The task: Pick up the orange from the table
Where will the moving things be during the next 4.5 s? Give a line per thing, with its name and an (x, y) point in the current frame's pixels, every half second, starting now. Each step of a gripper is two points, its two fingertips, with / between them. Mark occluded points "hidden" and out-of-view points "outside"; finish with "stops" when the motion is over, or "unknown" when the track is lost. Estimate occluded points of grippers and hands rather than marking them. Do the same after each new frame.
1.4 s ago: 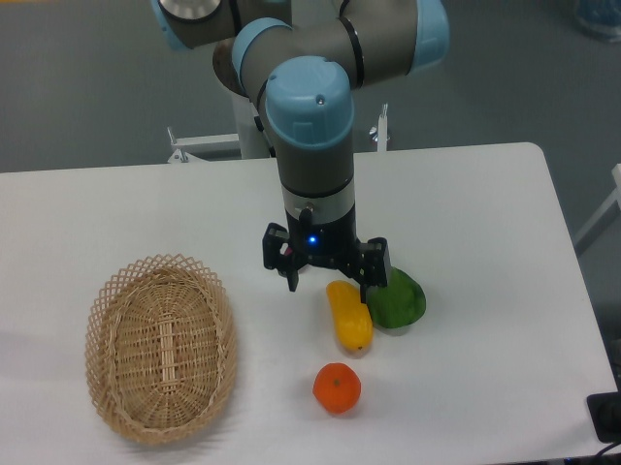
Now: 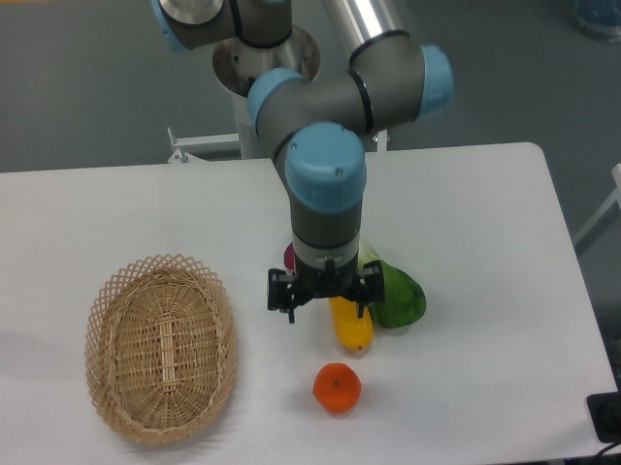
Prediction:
orange: (337, 388) (337, 388) (337, 388) (337, 388) (337, 389) (338, 389) (340, 386) (339, 376) (318, 355) (276, 341)
gripper: (357, 310)/(295, 317) (350, 338)/(294, 348) (355, 359)/(306, 381) (359, 374)/(310, 395) (359, 375)/(310, 396) (361, 377)/(317, 396) (359, 377)/(319, 395) (362, 366)/(318, 385) (351, 344)/(297, 354) (289, 339)/(230, 336)

